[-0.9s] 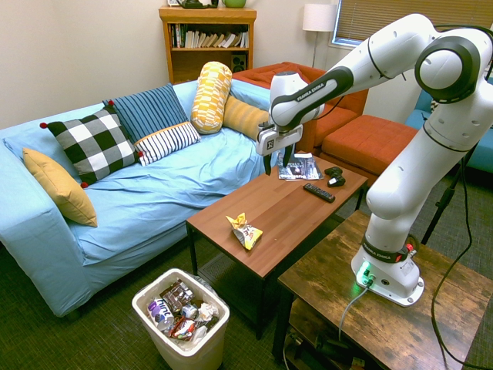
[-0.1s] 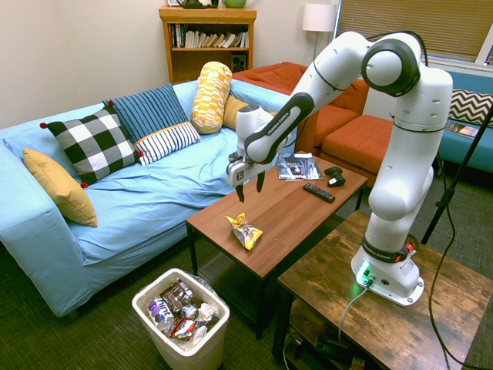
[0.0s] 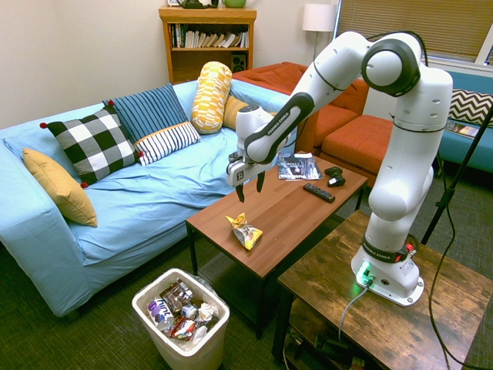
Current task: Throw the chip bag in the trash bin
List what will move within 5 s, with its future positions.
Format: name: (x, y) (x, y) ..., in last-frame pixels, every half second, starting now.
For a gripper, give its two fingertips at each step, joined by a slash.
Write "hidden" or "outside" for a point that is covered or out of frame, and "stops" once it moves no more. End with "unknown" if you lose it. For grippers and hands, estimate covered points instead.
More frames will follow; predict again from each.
yellow chip bag: (245, 232) (245, 232) (245, 232) (245, 232) (246, 232) (246, 229) (244, 228) (229, 227) (208, 245) (193, 268) (190, 274)
robot gripper: (243, 202)/(259, 192) (234, 225)/(249, 213) (233, 234)/(248, 222) (233, 236)/(249, 224) (238, 235)/(249, 226) (244, 231)/(247, 229) (242, 229)/(245, 226) (227, 227)/(230, 225) (206, 246)/(210, 244) (190, 270)/(193, 267) (187, 275)/(190, 272)

